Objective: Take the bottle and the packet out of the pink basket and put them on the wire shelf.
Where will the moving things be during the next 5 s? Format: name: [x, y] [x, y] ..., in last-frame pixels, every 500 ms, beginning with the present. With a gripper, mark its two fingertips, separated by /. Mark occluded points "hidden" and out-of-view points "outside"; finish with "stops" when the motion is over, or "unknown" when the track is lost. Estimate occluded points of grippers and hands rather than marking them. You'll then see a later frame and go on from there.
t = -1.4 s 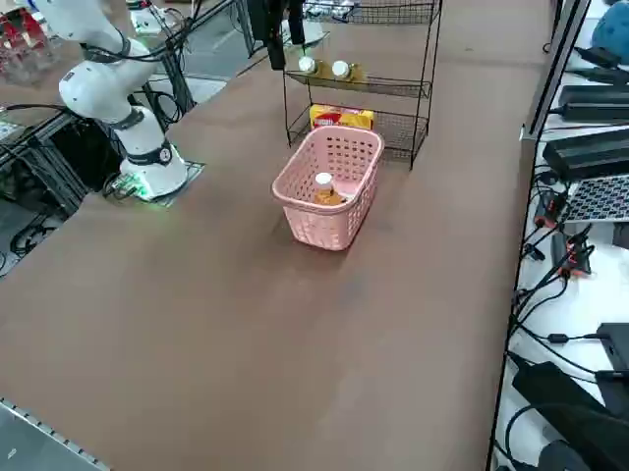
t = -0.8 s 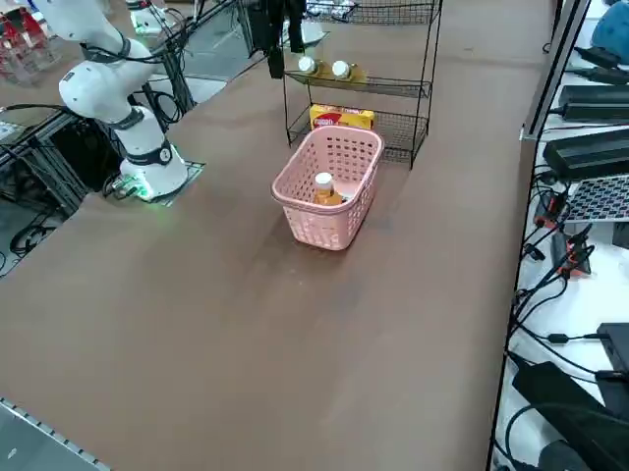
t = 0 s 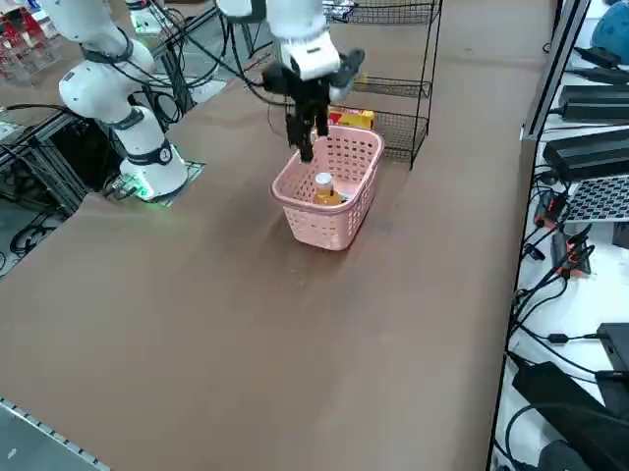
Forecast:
gripper: [307, 160]/[323, 135] [320, 183]/[334, 159] [326, 187]/[337, 164] [322, 192]/[332, 169] [321, 196]/[329, 174] [320, 198]/[328, 176] [324, 201]/[332, 181] stops

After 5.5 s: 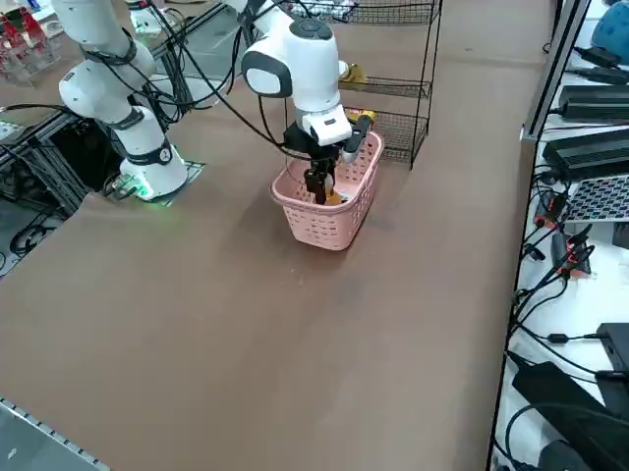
amber drink bottle with white cap: [327, 200] [329, 190] [334, 171] [347, 130] [360, 90] [373, 56] [383, 47] [385, 48] [384, 54] [383, 59] [382, 67]
gripper: [322, 202]/[329, 188] [323, 199]/[331, 185] [323, 168]/[331, 153] [323, 112]/[332, 97] [345, 76]/[352, 58] [366, 50]/[370, 29] [377, 46]/[380, 22] [380, 53]/[382, 30] [382, 56]/[385, 33] [380, 62]/[383, 41] [378, 70]/[382, 49]

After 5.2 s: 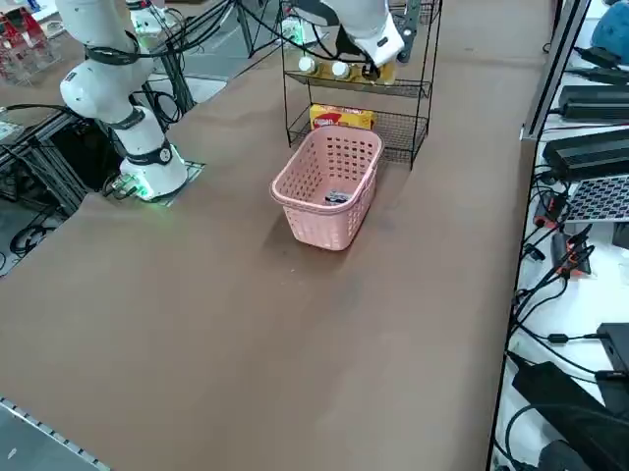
gripper: [376, 73]/[381, 53] [375, 76]/[380, 55] [375, 77]/[380, 57] [374, 78]/[380, 58] [374, 79]/[381, 55] [375, 74]/[383, 47] [379, 74]/[387, 46] [378, 79]/[387, 50] [372, 95]/[380, 67] [360, 119]/[367, 94] [342, 143]/[353, 119]

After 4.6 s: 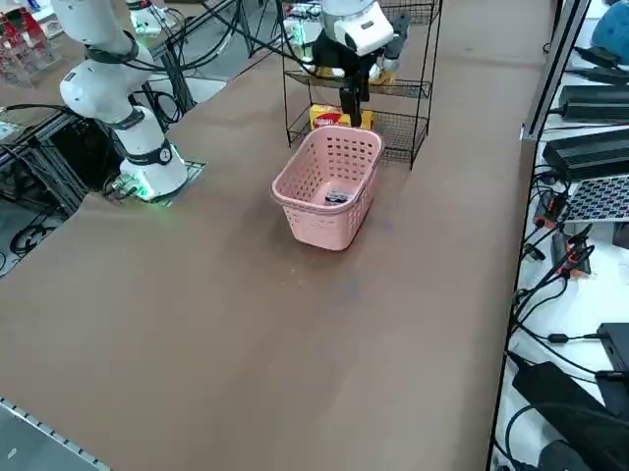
gripper: [356, 125]/[364, 101] [339, 146]/[352, 122] [333, 164]/[350, 140] [331, 177]/[348, 154] [329, 183]/[344, 161] [325, 189]/[339, 166] [322, 191]/[334, 169] [322, 194]/[335, 172] [324, 197]/[336, 175] [327, 198]/[338, 177] [329, 199]/[340, 178]

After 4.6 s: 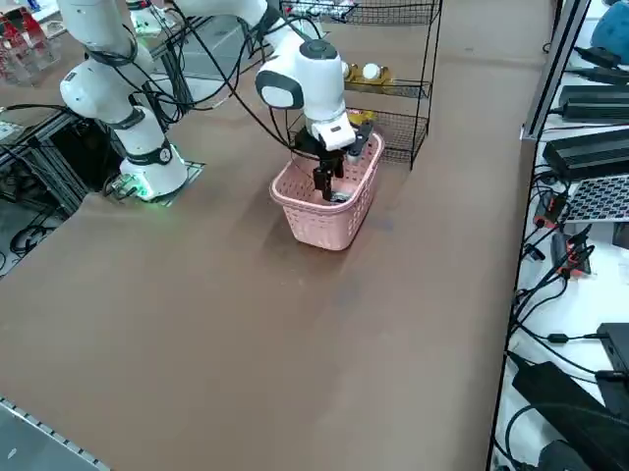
gripper: [328, 199]/[339, 177] [329, 200]/[340, 178] [328, 202]/[339, 181] [329, 205]/[339, 184] [328, 208]/[338, 187] [329, 210]/[339, 189] [330, 212]/[340, 191] [331, 213]/[340, 193] [331, 213]/[339, 194] [335, 209]/[340, 197] [338, 206]/[342, 195]

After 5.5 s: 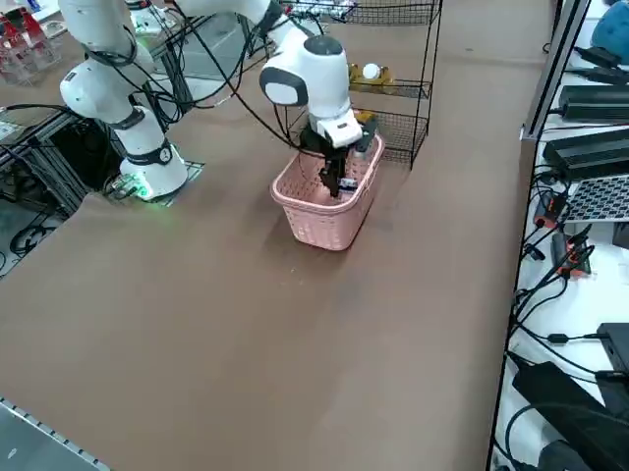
small blue and white packet: [344, 184] [341, 169] [339, 136] [342, 93] [350, 50] [360, 20] hidden hidden hidden hidden hidden
gripper: [335, 194]/[340, 183] [326, 177]/[332, 166] [322, 146]/[328, 134] [322, 100]/[328, 88] [335, 58]/[339, 47] [346, 25]/[346, 16] outside outside outside outside outside

